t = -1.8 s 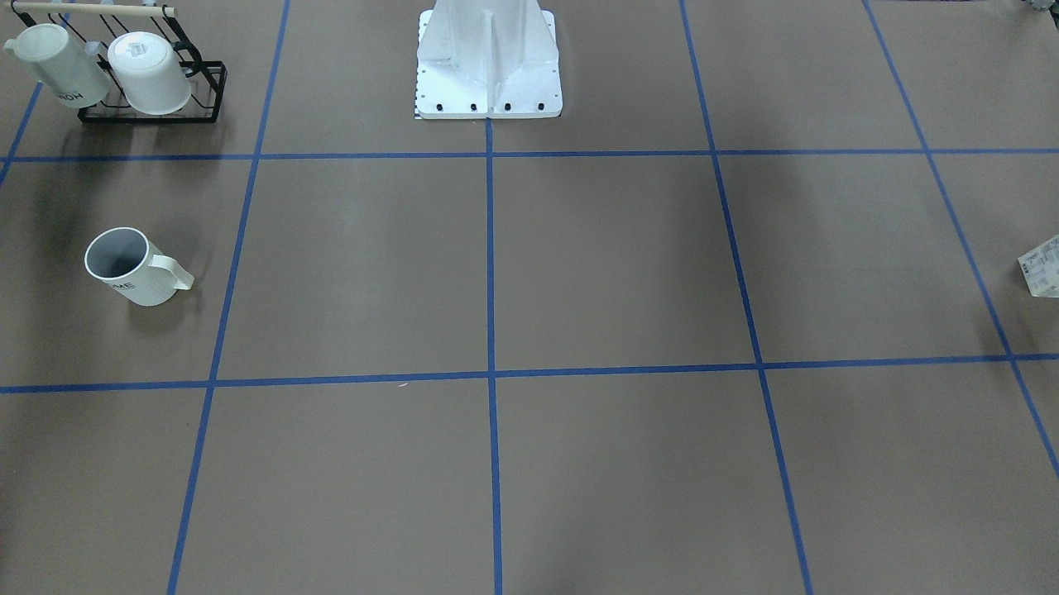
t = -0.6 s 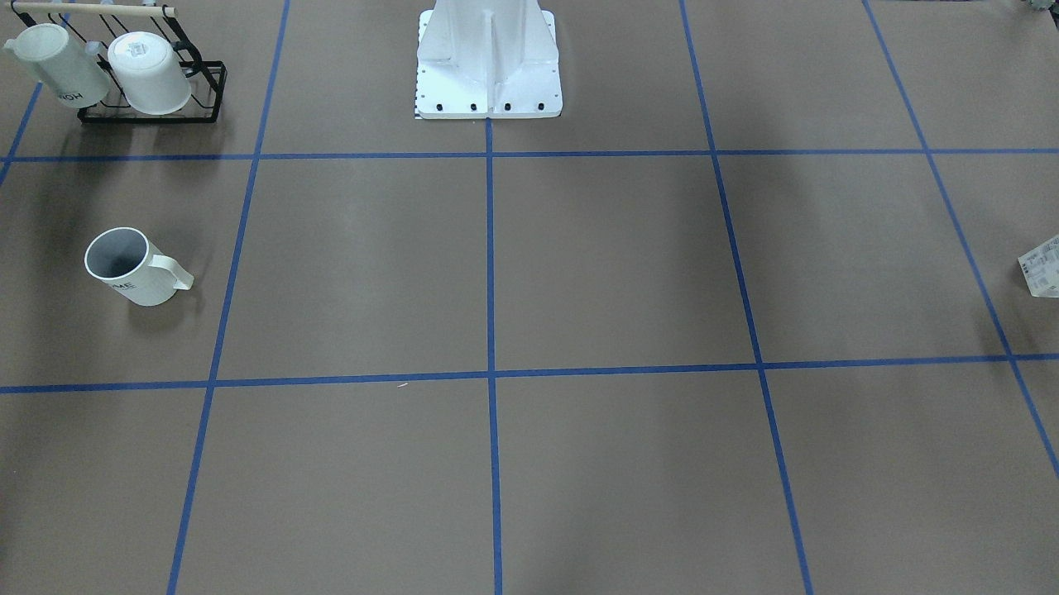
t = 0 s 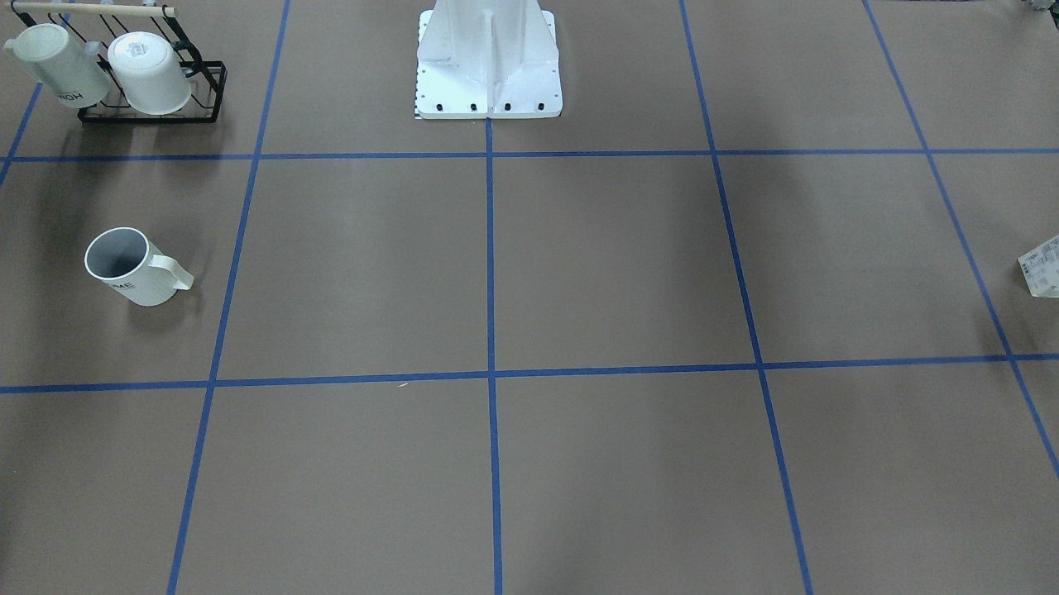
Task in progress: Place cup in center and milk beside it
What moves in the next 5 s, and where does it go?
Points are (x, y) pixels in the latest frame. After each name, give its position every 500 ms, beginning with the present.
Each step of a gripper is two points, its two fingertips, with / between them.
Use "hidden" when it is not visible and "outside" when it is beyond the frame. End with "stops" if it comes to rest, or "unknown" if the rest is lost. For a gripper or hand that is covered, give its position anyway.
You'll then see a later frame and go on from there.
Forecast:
white mug with dark interior: (137, 268) (137, 268) (137, 268) (137, 268) (137, 268) (137, 268) (137, 268) (137, 268) (137, 268) (179, 274) (244, 284)
robot's right gripper: outside outside outside outside outside (21, 251)/outside (89, 253)/(21, 269) (116, 256)/(49, 271) (126, 261)/(67, 275) (120, 273)/(108, 276) (201, 292)/(198, 294)

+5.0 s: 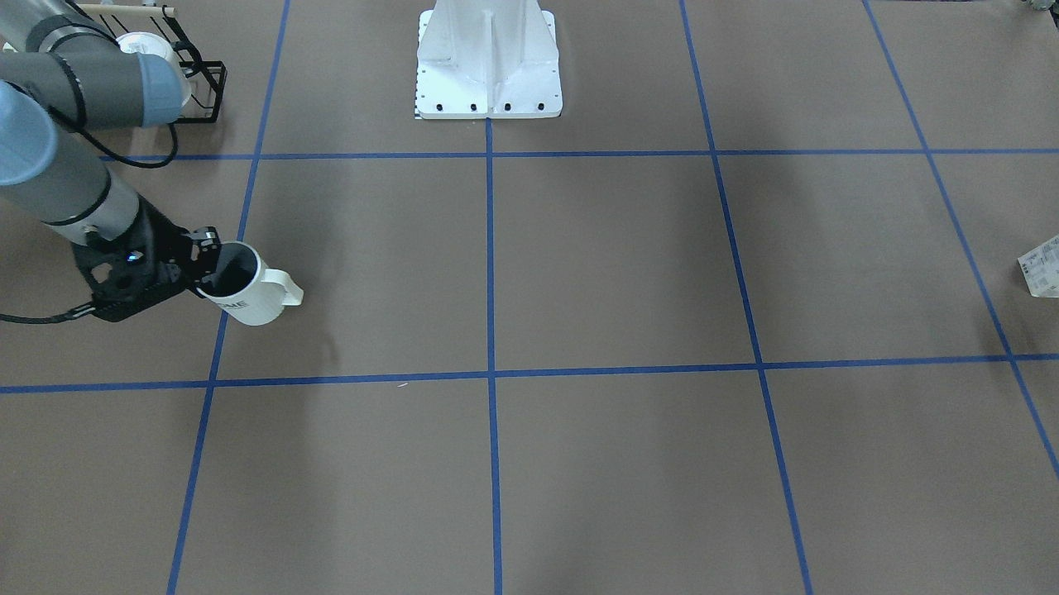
white mug with dark interior: (247, 284) (390, 311) (498, 331) (496, 342) stops
robot's right gripper: (207, 294)/(204, 295) (381, 334)/(379, 336) (472, 346)/(469, 348) (496, 342)/(462, 366) (422, 343)/(358, 382) (326, 341)/(259, 375) (237, 334)/(164, 364) (221, 329)/(148, 358) (215, 321)/(141, 350) (210, 312)/(136, 342) (202, 307)/(129, 336)

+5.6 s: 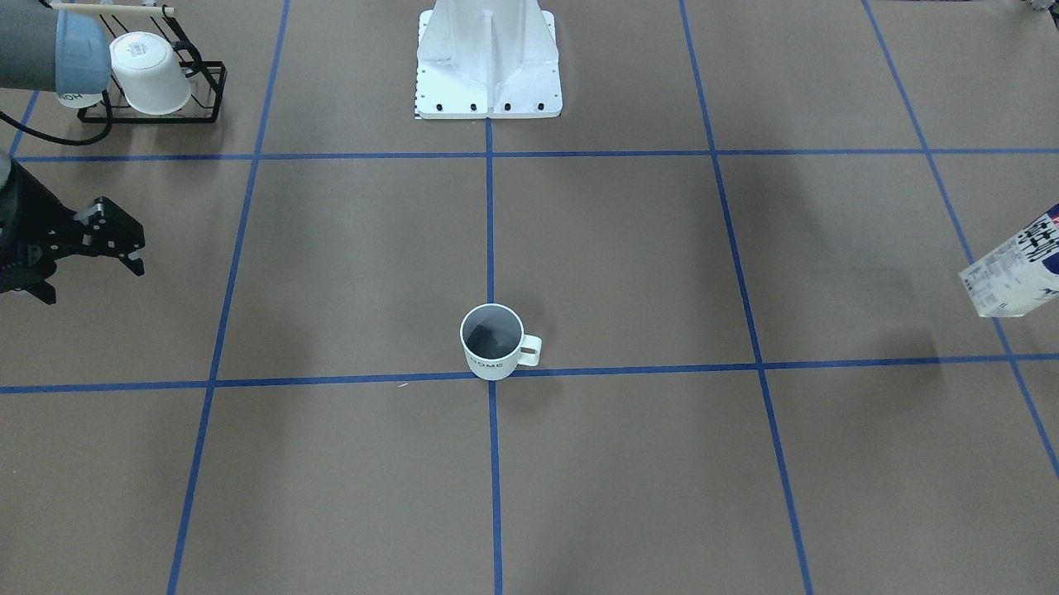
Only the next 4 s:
blue and white milk carton: (1019, 269) (830, 315) (647, 360) (586, 384) stops
robot's left gripper: outside (925, 294)/(885, 295) (688, 347)/(643, 348) (612, 381)/(570, 382) (639, 373)/(564, 373) (818, 273)/(746, 270) (1036, 197)/(959, 187) outside/(1031, 178) outside/(1032, 180)
robot's right gripper: (141, 273)/(59, 299) (45, 229)/outside (27, 221)/outside (25, 219)/outside (25, 218)/outside (17, 220)/outside outside outside outside

